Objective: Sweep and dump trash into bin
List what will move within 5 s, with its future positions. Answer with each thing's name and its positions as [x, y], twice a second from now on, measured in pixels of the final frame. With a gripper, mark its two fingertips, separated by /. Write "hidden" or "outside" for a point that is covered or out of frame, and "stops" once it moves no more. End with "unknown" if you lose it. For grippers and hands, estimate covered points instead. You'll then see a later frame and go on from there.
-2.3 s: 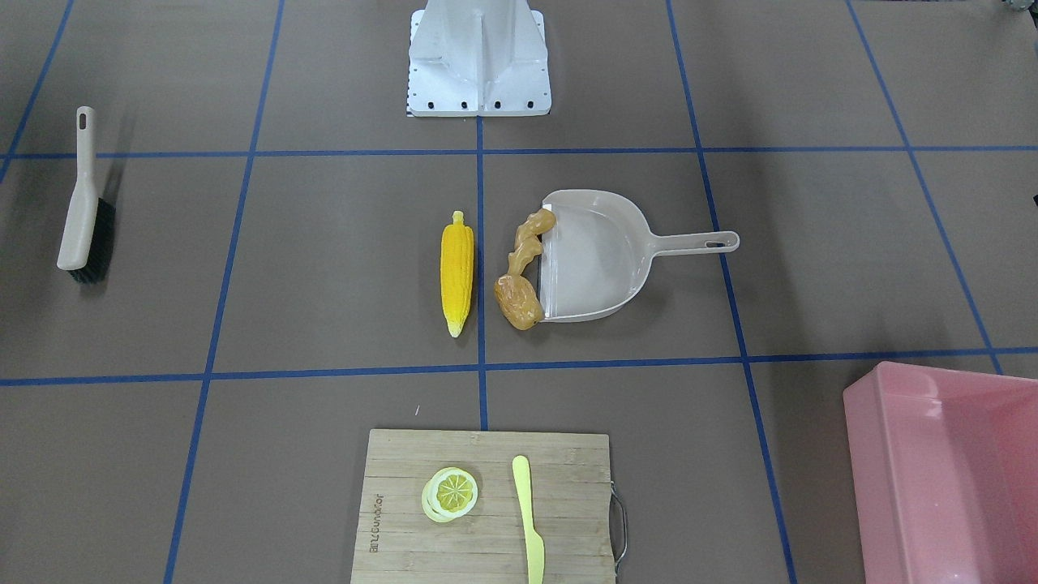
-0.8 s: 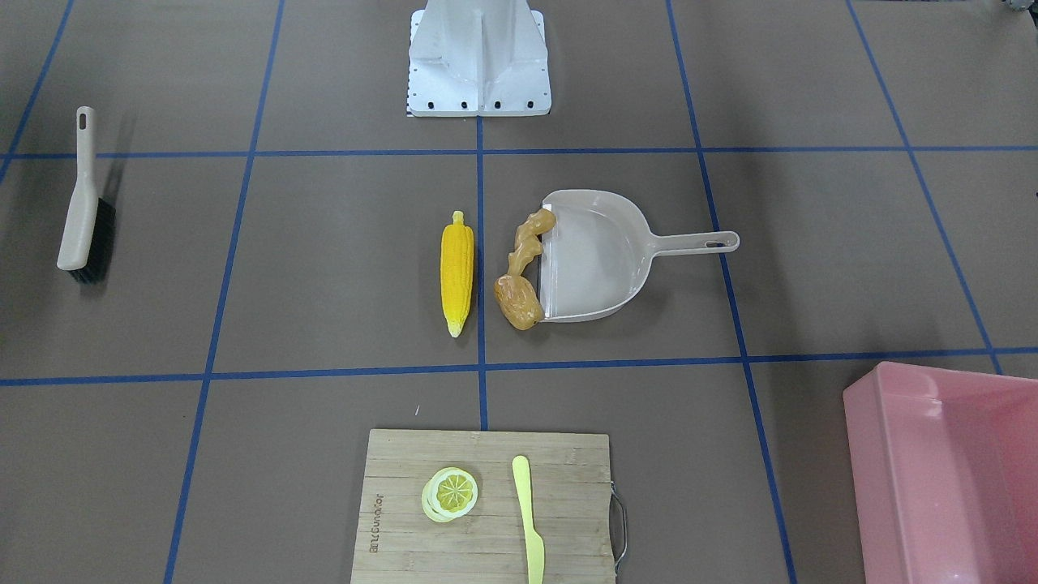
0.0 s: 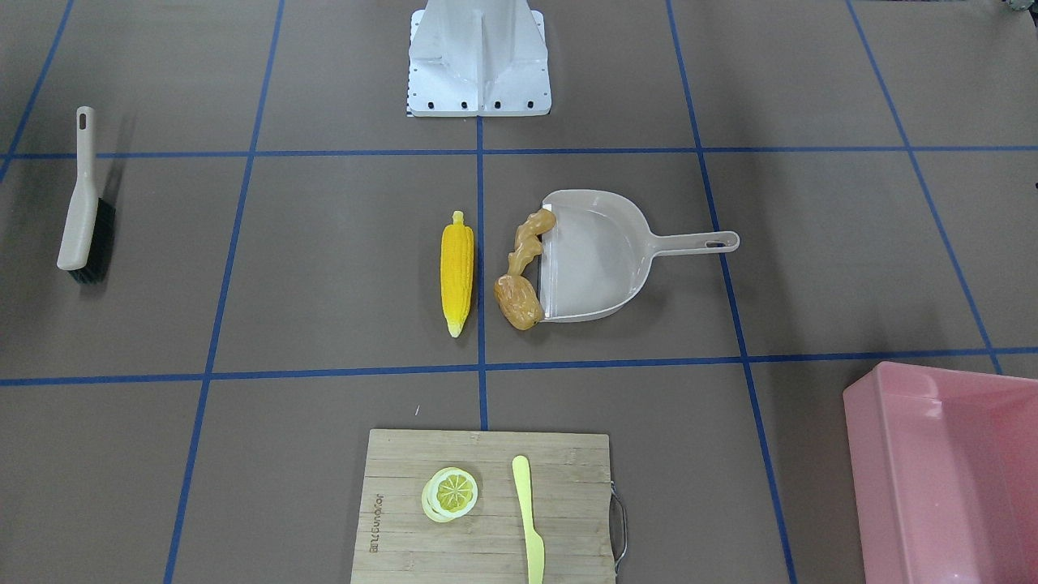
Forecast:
robot's left gripper: outside outside outside outside outside outside outside outside outside/[1022, 182] [969, 219]/[909, 191] [818, 185]/[776, 142]
robot's right gripper: outside outside outside outside outside [57, 161]/outside [90, 148]/[31, 154] [117, 151]/[58, 155] [111, 149]/[54, 155] [118, 151]/[64, 156] [106, 156]/[86, 158]

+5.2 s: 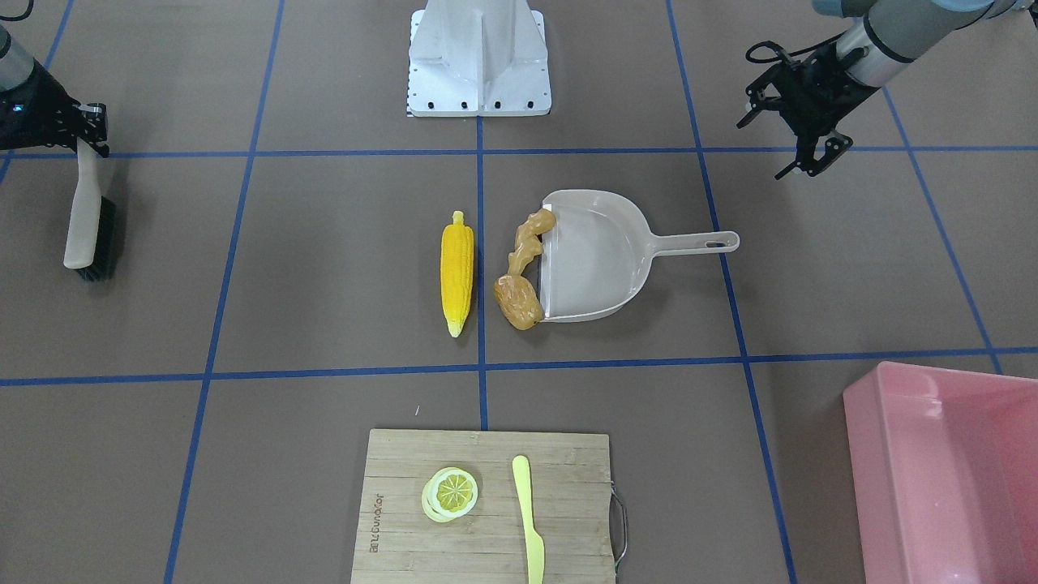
white brush with black bristles: [88, 211] [98, 252] [109, 294] [186, 310] [274, 308] [333, 283] [384, 246] [411, 259] [438, 270] [465, 259] [492, 249]
yellow corn cob: [457, 274] [457, 274] [457, 274] [457, 274] [457, 274] [457, 274] [458, 274] [461, 273] [466, 272] [493, 265] [519, 260]
tan ginger root: [529, 242] [529, 242] [529, 242] [529, 242] [529, 242] [529, 242] [529, 242] [529, 242] [529, 241] [535, 234] [549, 231]
brown potato: [517, 302] [517, 302] [517, 302] [517, 302] [517, 302] [517, 302] [517, 302] [517, 302] [518, 301] [530, 297] [547, 293]
robot's left gripper: [779, 177]/[743, 130] [753, 222]/[737, 174] [733, 251]/[720, 204] [756, 255]/[741, 210] [732, 245]/[722, 201] [712, 239]/[704, 195] [713, 254]/[703, 210] [710, 263]/[698, 219] [704, 262]/[693, 217] stops
robot's right gripper: [107, 155]/[91, 156] [118, 155]/[103, 158] [128, 211]/[110, 213] [187, 235]/[166, 240] [277, 228]/[258, 232] [345, 205]/[327, 207] [393, 174]/[377, 175] [410, 184]/[395, 185] [447, 209]/[433, 210] [482, 206]/[467, 206] [504, 185]/[490, 185]

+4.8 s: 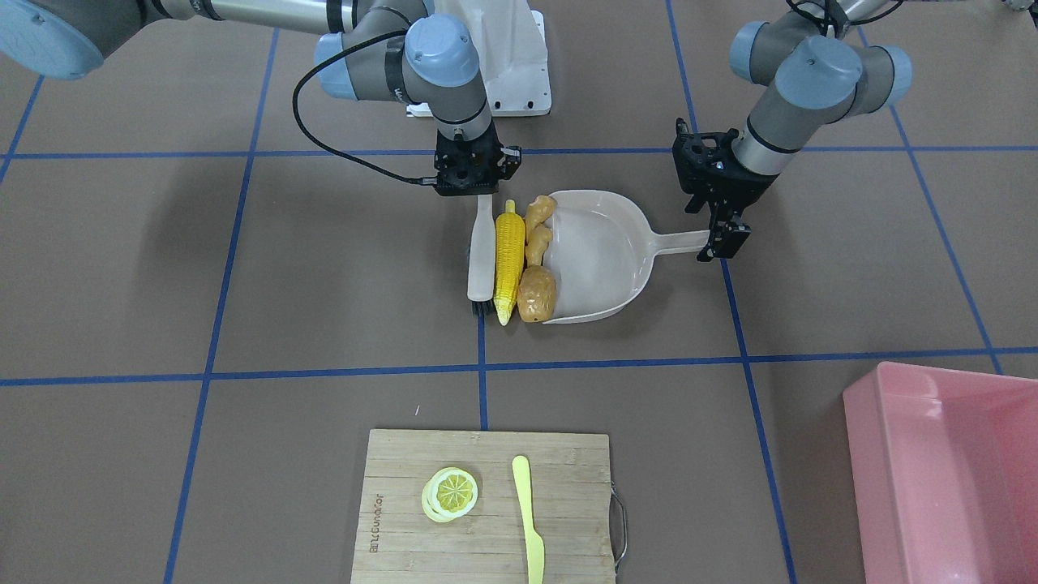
white brush with black bristles: [482, 251] [508, 246] [533, 240] [558, 233] [564, 232] [551, 228] [538, 223] [519, 221] [468, 218] [403, 214] [316, 215]
yellow corn cob: [509, 261] [534, 259] [560, 257] [584, 254] [592, 253] [589, 254] [586, 255] [586, 255] [582, 263] [578, 275] [574, 278]
tan ginger root: [539, 230] [566, 233] [594, 235] [619, 237] [626, 238] [625, 238] [625, 238] [624, 238] [624, 245] [623, 254] [617, 253]
brown potato: [537, 294] [564, 291] [591, 289] [616, 286] [623, 287] [623, 287] [623, 287] [623, 287] [622, 292] [621, 300] [620, 302]
robot's left gripper: [701, 260]/[691, 216] [698, 264]/[688, 219] [696, 264]/[686, 219] [692, 255]/[684, 209] [702, 263]/[693, 215] [707, 271]/[698, 225] [706, 271]/[698, 229] [708, 271]/[701, 233] [709, 267]/[703, 241] stops
robot's right gripper: [495, 191]/[481, 192] [520, 181]/[505, 182] [545, 178]/[531, 179] [570, 170]/[555, 172] [579, 170]/[565, 172] [577, 171]/[563, 173] [556, 163]/[542, 165] [539, 161]/[525, 162] [495, 152]/[480, 153] [418, 144]/[401, 145] [313, 145]/[295, 147]

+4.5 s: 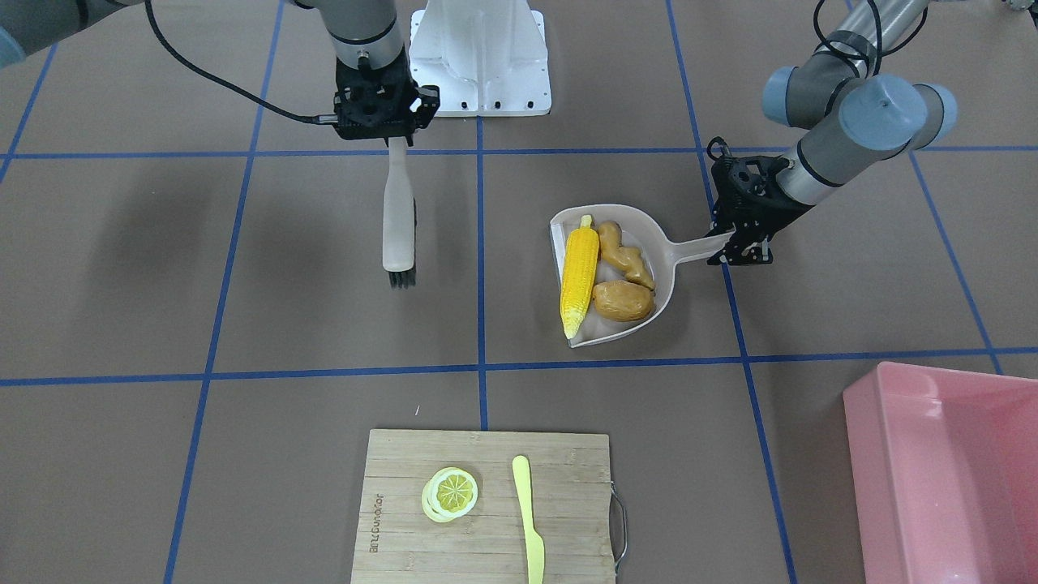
white brush with black bristles: [399, 214] [311, 216] [223, 217] [165, 234] [120, 255] [116, 259] [132, 268] [150, 277] [164, 282] [171, 281] [178, 280]
white dustpan: [623, 269] [617, 271] [611, 274] [701, 295] [827, 323] [1002, 326] [1015, 353] [1011, 382] [1010, 396] [1015, 382] [1003, 365]
yellow corn cob: [577, 276] [574, 279] [570, 281] [667, 308] [802, 342] [988, 348] [1006, 396] [1006, 447] [989, 482] [942, 489] [900, 495]
tan ginger root: [623, 255] [616, 253] [610, 252] [695, 270] [816, 296] [985, 303] [1000, 340] [998, 380] [987, 410] [959, 423] [934, 435]
brown potato: [621, 300] [620, 302] [620, 304] [724, 325] [860, 350] hidden hidden hidden hidden hidden [933, 565]
robot's left gripper: [710, 264]/[705, 246] [713, 265]/[707, 247] [703, 260]/[696, 242] [741, 268]/[729, 249] [915, 266]/[894, 249] outside outside outside outside outside outside
robot's right gripper: [412, 144]/[395, 145] [308, 145]/[289, 147] [232, 145]/[214, 146] [170, 160]/[151, 160] [142, 186]/[125, 187] [140, 192]/[122, 193] [143, 197]/[125, 197] [181, 212]/[164, 213] [192, 215]/[175, 215] [201, 215]/[184, 215] [209, 213]/[193, 212]

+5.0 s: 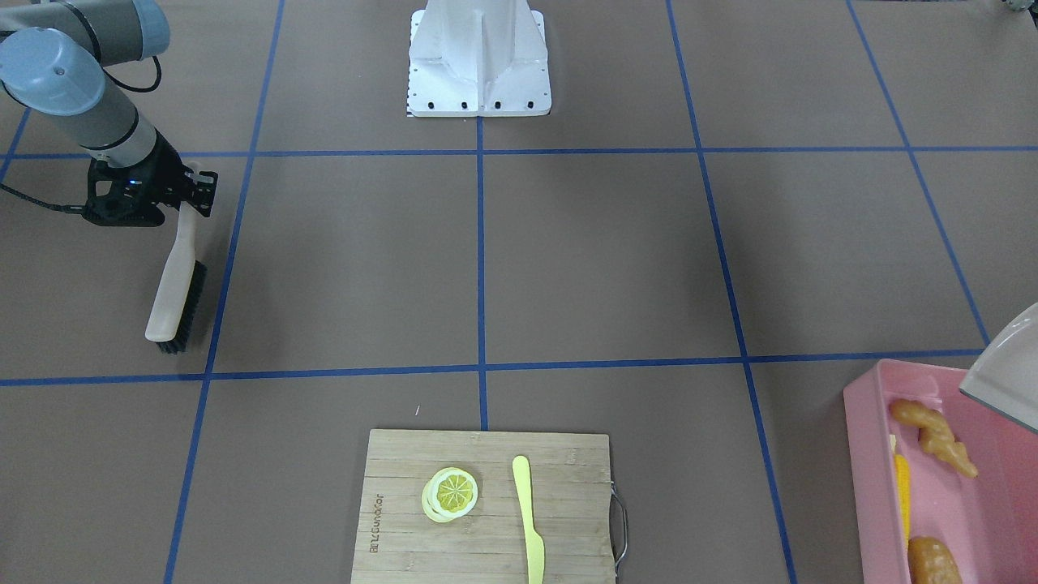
white brush with black bristles: [177, 281] [185, 274] [193, 267] [200, 261] stops
white dustpan: [1018, 370] [863, 317] [707, 264] [577, 222] [577, 232] [578, 241] [579, 248] stops
robot's left gripper: outside [990, 303]/[967, 282] [736, 269]/[732, 249] [662, 237]/[663, 219] [662, 240]/[661, 222] [662, 248]/[661, 229] [660, 252]/[658, 230] [662, 254]/[659, 204] [742, 261]/[713, 210] [931, 249]/[869, 222] outside/[1021, 228]
robot's right gripper: [209, 213]/[192, 213] [213, 208]/[197, 208] [221, 201]/[203, 201] [236, 194]/[182, 194] [209, 201]/[150, 201] [86, 225]/[12, 227] outside outside outside outside outside

